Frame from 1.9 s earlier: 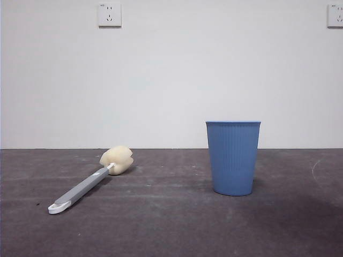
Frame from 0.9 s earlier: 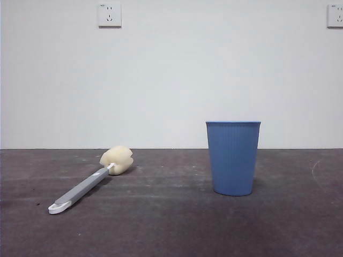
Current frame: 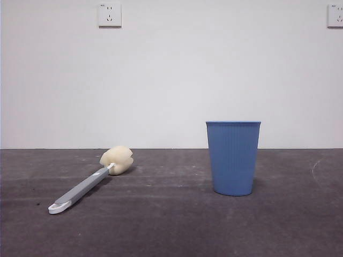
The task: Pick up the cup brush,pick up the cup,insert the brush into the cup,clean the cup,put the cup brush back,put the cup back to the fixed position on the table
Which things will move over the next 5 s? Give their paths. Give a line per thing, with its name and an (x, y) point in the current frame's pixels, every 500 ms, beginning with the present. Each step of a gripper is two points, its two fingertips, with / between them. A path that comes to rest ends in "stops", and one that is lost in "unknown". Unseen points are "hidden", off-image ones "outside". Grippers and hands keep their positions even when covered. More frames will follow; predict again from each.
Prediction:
cup brush with grey handle and cream sponge head: (95, 177) (95, 177) (95, 177) (95, 177) (95, 177) (96, 177) (102, 166) (101, 100) (88, 28) stops
left gripper: outside outside (20, 77)/(67, 46) (40, 175)/(96, 178) (36, 185)/(95, 191) (51, 198)/(87, 203) (63, 184)/(77, 190) (57, 113)/(72, 118) (38, 42)/(55, 46) (33, 41)/(52, 44) (29, 41)/(49, 44)
right gripper: outside outside outside outside outside outside outside outside (294, 52)/(333, 98) (257, 123)/(298, 147) (225, 169)/(266, 174)

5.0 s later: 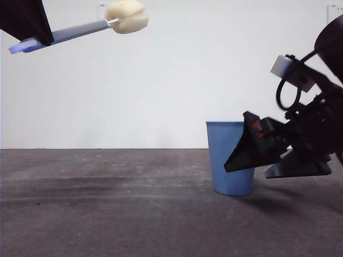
cup brush with grey handle and cream sponge head: (90, 27) (90, 28) (90, 28) (87, 39) (93, 54) (111, 83) (128, 109) (137, 122) (134, 131) (105, 127) (105, 117)
blue ribbed plastic cup: (233, 157) (233, 157) (234, 154) (239, 122) (287, 110) (299, 103) (278, 120) (240, 125) (214, 130) (210, 133) (210, 132)
left gripper: (29, 41)/(49, 44) (28, 41)/(48, 44) (28, 41)/(48, 44) (10, 49)/(30, 54) outside (0, 100)/(1, 103) (4, 110)/(7, 115) (24, 120)/(27, 126) (21, 126)/(23, 133) (0, 121)/(0, 126) outside
right gripper: (226, 169)/(266, 175) (213, 170)/(250, 173) (212, 171)/(240, 172) (219, 144)/(245, 145) (295, 139)/(311, 134) (330, 137)/(332, 126) (313, 151)/(304, 134) (278, 156)/(263, 137) (254, 160)/(236, 140) (249, 162)/(231, 142) (249, 162)/(231, 142)

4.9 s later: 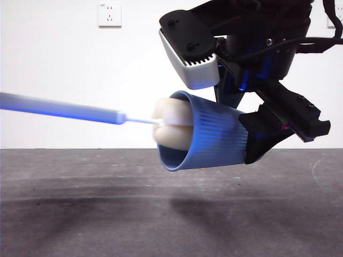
cup brush with grey handle and cream sponge head: (96, 115) (139, 128) (116, 139) (68, 119) (56, 103) (44, 82) (64, 89) (92, 143) (100, 171) (101, 176) (101, 176)
blue ribbed plastic cup: (210, 132) (212, 133) (204, 132) (211, 131) (211, 132) (210, 116) (229, 41) hidden hidden hidden (231, 3)
left gripper: outside (22, 119)/(26, 125) (1, 138)/(1, 144) outside outside outside (29, 102)/(46, 105) (51, 152)/(67, 156) (66, 187)/(88, 190) (66, 178)/(100, 175) (41, 100)/(91, 83)
right gripper: (249, 162)/(231, 142) (251, 162)/(233, 142) (244, 163)/(226, 142) (247, 162)/(230, 141) (247, 159)/(232, 140) (238, 149)/(238, 131) outside outside outside outside (209, 15)/(244, 16)

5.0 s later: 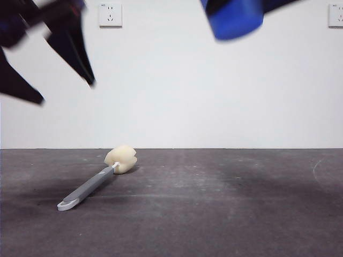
blue ribbed plastic cup: (230, 0) (232, 74) (234, 134) (237, 146) (237, 155) stops
left gripper: (42, 102)/(92, 85) (19, 57)/(53, 39) (0, 22)/(22, 4) (0, 26)/(19, 7) (0, 31)/(15, 12) (0, 36)/(10, 17) (0, 37)/(8, 19) outside outside outside outside
right gripper: (208, 12)/(244, 13) (211, 93)/(244, 92) (215, 159)/(245, 156) (217, 168)/(247, 166) (216, 179)/(249, 177) (229, 180)/(272, 181) (285, 84)/(321, 96) outside outside outside outside

